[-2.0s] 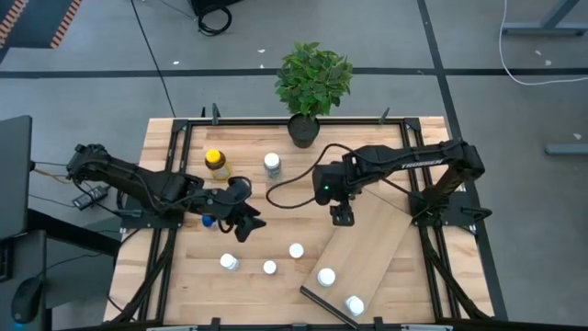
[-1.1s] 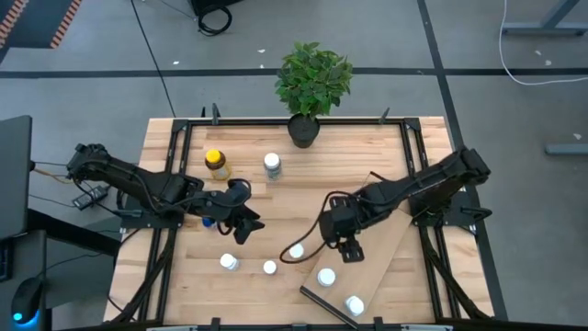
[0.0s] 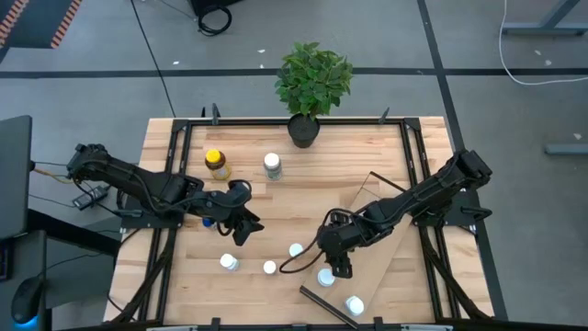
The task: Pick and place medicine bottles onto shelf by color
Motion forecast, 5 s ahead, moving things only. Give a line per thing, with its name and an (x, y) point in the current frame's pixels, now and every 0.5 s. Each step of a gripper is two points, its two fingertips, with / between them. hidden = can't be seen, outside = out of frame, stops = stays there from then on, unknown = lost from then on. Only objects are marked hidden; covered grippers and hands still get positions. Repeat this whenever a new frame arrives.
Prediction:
robot's left gripper: (260, 221)/(264, 228) (260, 222)/(263, 229) (259, 224)/(263, 231) (259, 224)/(263, 231) (259, 223)/(263, 231) (252, 215)/(255, 222) (249, 210)/(252, 216) (249, 206)/(252, 213) stops
robot's right gripper: (325, 262)/(326, 244) (327, 267)/(327, 249) (331, 274)/(331, 256) (333, 276)/(332, 258) (321, 261)/(323, 244) (311, 250)/(311, 233) (305, 256)/(301, 239) (298, 259)/(294, 242) stops

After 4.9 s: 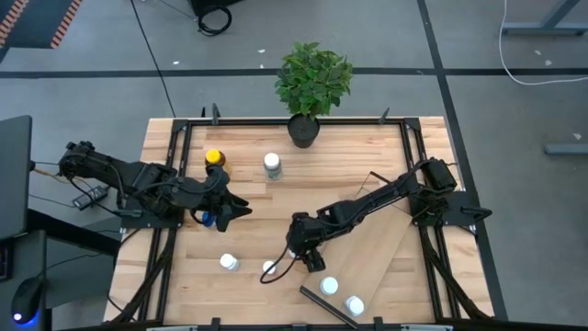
robot's right gripper: (297, 260)/(293, 243) (297, 261)/(294, 248) (296, 260)/(293, 247) (301, 265)/(295, 247) (299, 264)/(291, 242) (300, 266)/(292, 246) (300, 264)/(293, 245) (299, 262)/(294, 247) (297, 261)/(293, 248) (305, 255)/(301, 241) (306, 243)/(308, 228)

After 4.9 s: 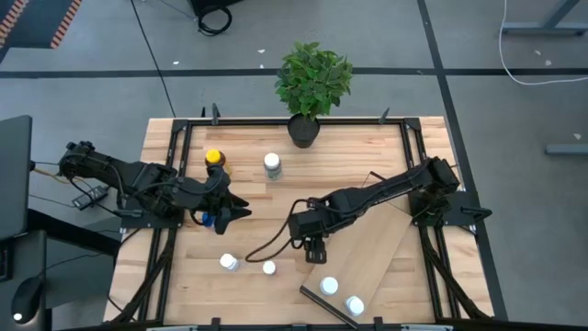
small white bottle: hidden hidden (367, 260) (367, 268) (367, 276) (367, 281) stops
robot's right gripper: (306, 245)/(306, 231) (328, 240)/(333, 227) (365, 265)/(370, 252) (370, 284)/(375, 270) (366, 290)/(370, 275) (365, 290)/(369, 276) (366, 291)/(370, 276) (367, 294)/(372, 278) (369, 293)/(374, 276) (362, 270)/(367, 254) (318, 222)/(324, 208)

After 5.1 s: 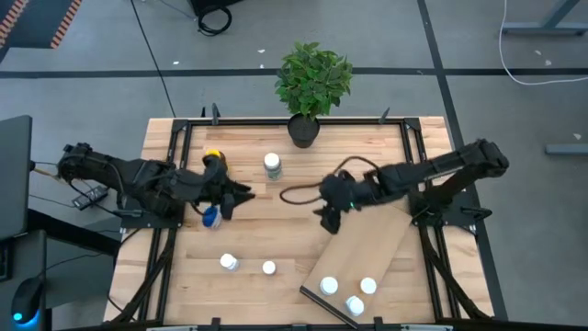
gray bottle with white cap: (273, 166) (273, 166) (273, 166) (273, 166) (273, 167) (272, 167) (272, 168) (272, 168) (275, 170) (289, 177) (318, 204)
robot's left gripper: (252, 188)/(255, 195) (245, 154)/(250, 157) (237, 148)/(242, 151) (235, 149)/(239, 152) stops
robot's right gripper: (314, 212)/(319, 198) (294, 187)/(297, 172) (275, 175)/(279, 161) (269, 166)/(277, 151) (266, 169)/(275, 154) (267, 166)/(276, 150) (266, 172)/(274, 156) (265, 169)/(272, 154) (265, 171)/(270, 159) (283, 179)/(289, 167) (310, 204)/(317, 191)

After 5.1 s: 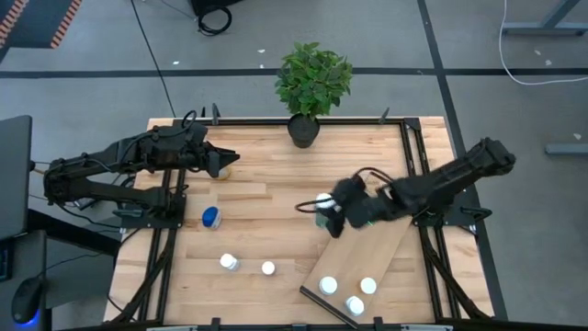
gray bottle with white cap: (323, 210) (361, 234) (373, 247) (380, 256) (382, 260) stops
robot's left gripper: (236, 152)/(240, 156) (236, 152)/(240, 155) (242, 151)/(247, 152) (261, 148)/(265, 148) (268, 158)/(273, 159) (269, 169)/(273, 170) (270, 184)/(275, 188) (266, 177)/(273, 183) (247, 155)/(254, 159) (217, 140)/(224, 145) (201, 148)/(215, 160)
robot's right gripper: (318, 208)/(326, 196) (358, 235)/(365, 221) (382, 253)/(385, 237) (384, 264)/(385, 247) (383, 265)/(383, 248) (379, 262)/(380, 244) (381, 268)/(382, 246) (376, 260)/(379, 239) (383, 268)/(384, 246) (381, 254)/(385, 231) (365, 234)/(373, 214)

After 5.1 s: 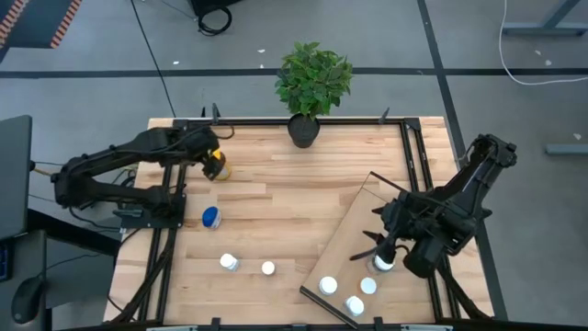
brown bottle with yellow cap: (218, 165) (218, 165) (219, 165) (224, 166) (241, 174) (265, 188) (289, 203) (308, 214) stops
robot's left gripper: (201, 146)/(216, 159) (199, 146)/(217, 155) (209, 157)/(225, 167) (212, 154)/(227, 163) (236, 164)/(245, 170) (265, 197)/(273, 203) (279, 197)/(287, 205) (303, 204)/(311, 214) (298, 205)/(307, 217) (295, 196)/(309, 213) (282, 192)/(292, 213)
robot's right gripper: (364, 231)/(372, 212) (362, 231)/(370, 212) (362, 231)/(370, 212) (363, 234)/(371, 214) (359, 227)/(369, 208) (346, 209)/(356, 191) (348, 200)/(357, 181) (363, 184)/(372, 167) (366, 191)/(372, 172) (365, 189)/(372, 170) (342, 211)/(349, 190)

